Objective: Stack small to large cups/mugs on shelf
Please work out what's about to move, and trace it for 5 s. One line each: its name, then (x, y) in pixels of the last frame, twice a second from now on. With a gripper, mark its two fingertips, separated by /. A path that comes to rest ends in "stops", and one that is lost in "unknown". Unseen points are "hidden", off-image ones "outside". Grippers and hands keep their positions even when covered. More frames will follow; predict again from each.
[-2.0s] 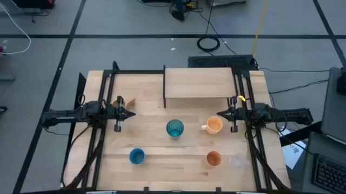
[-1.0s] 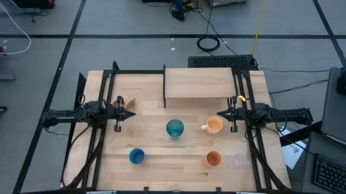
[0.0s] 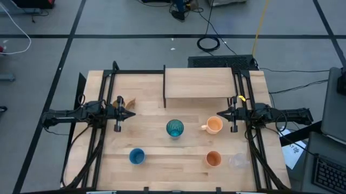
robot's left gripper: (136, 115)/(136, 115) (136, 115)/(136, 115) (136, 115)/(136, 115) (136, 115)/(136, 115) (136, 115)/(136, 115) (136, 114)/(136, 114) (136, 113)/(136, 113) (136, 113)/(136, 113) (137, 113)/(137, 113) (138, 113)/(138, 113) (135, 107)/(134, 108)
robot's right gripper: (216, 115)/(216, 115) (216, 115)/(216, 115) (216, 115)/(216, 115) (216, 115)/(216, 115) (217, 114)/(217, 114) (217, 113)/(217, 113) (219, 108)/(219, 108) (218, 104)/(218, 104) (216, 100)/(216, 100) (212, 100)/(212, 100) (207, 102)/(207, 102)

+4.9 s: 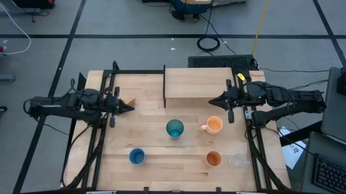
robot's left gripper: (135, 109)/(135, 109) (135, 95)/(135, 99) (146, 110)/(145, 115) (153, 120)/(152, 125) (158, 118)/(155, 127) (164, 122)/(160, 130) (168, 129)/(163, 137) (168, 133)/(163, 142) (171, 134)/(166, 143) (171, 132)/(166, 141) (170, 131)/(165, 140)
robot's right gripper: (208, 102)/(208, 102) (203, 105)/(203, 105) (198, 111)/(198, 111) (197, 117)/(197, 117) (198, 119)/(198, 119) stops

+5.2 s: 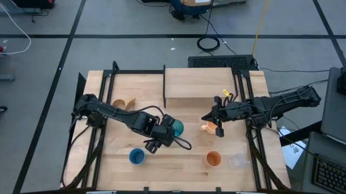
teal translucent tumbler: (175, 129) (175, 129) (174, 130) (174, 131) (175, 128) (177, 120) (174, 99) (172, 79) (167, 74) (166, 83) (166, 88)
robot's left gripper: (170, 131)/(165, 139) (173, 130)/(168, 138) (171, 138)/(170, 139) (170, 139)/(169, 139) (170, 138)/(170, 138) (171, 127)/(171, 127) (171, 104)/(171, 104) (168, 85)/(168, 85) (160, 79)/(160, 79) (155, 87)/(155, 88) (153, 92)/(153, 92)

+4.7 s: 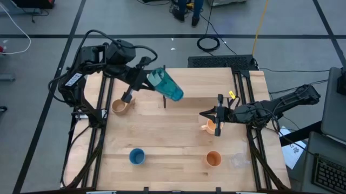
teal translucent tumbler: (165, 85) (167, 90) (167, 95) (170, 91) (175, 69) (174, 50) (170, 56) (170, 65) (169, 66) (171, 64) (170, 68)
robot's left gripper: (155, 90)/(155, 90) (153, 94)/(153, 94) (153, 99)/(152, 99) (154, 100)/(154, 100) (167, 76)/(167, 76) (169, 52)/(169, 52) (165, 64)/(165, 64) (165, 71)/(165, 71) (165, 71)/(165, 71) (167, 69)/(167, 70) (167, 68)/(167, 70)

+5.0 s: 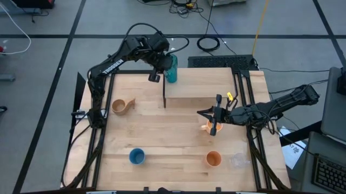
robot's left gripper: (167, 68)/(167, 70) (169, 70)/(169, 72) (171, 65)/(170, 70) (171, 61)/(170, 68) (165, 60)/(164, 68) (149, 75)/(148, 84) (149, 103)/(146, 111) (153, 113)/(152, 121) (158, 113)/(157, 121) stops
robot's right gripper: (197, 112)/(197, 112) (197, 112)/(197, 112) (197, 112)/(197, 112) (197, 112)/(197, 112) (197, 112)/(197, 112) (197, 113)/(197, 113) (197, 115)/(197, 115) (199, 119)/(199, 119) (207, 112)/(207, 112) (208, 117)/(208, 117) (207, 121)/(207, 121)

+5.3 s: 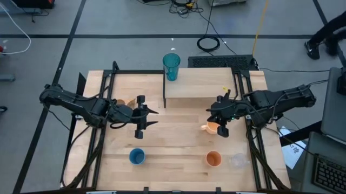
blue plastic cup: (137, 156) (137, 156) (137, 156) (137, 156) (137, 156) (137, 156) (137, 156) (140, 153) (155, 142) (159, 135) (164, 129)
robot's left gripper: (159, 113)/(158, 121) (159, 113)/(158, 121) (157, 114)/(157, 122) (143, 127)/(140, 135) (136, 149)/(132, 159) (138, 159)/(133, 171) (138, 157)/(135, 165) (138, 160)/(138, 160) (150, 149)/(149, 149) (158, 138)/(158, 138) (160, 134)/(160, 134)
robot's right gripper: (207, 121)/(207, 121) (205, 123)/(205, 123) (206, 136)/(206, 136) (204, 135)/(204, 135) (203, 135)/(203, 135) (201, 135)/(201, 135) (200, 135)/(200, 135) (198, 133)/(198, 133) (190, 136)/(190, 136) (183, 136)/(183, 136) (185, 132)/(185, 124)

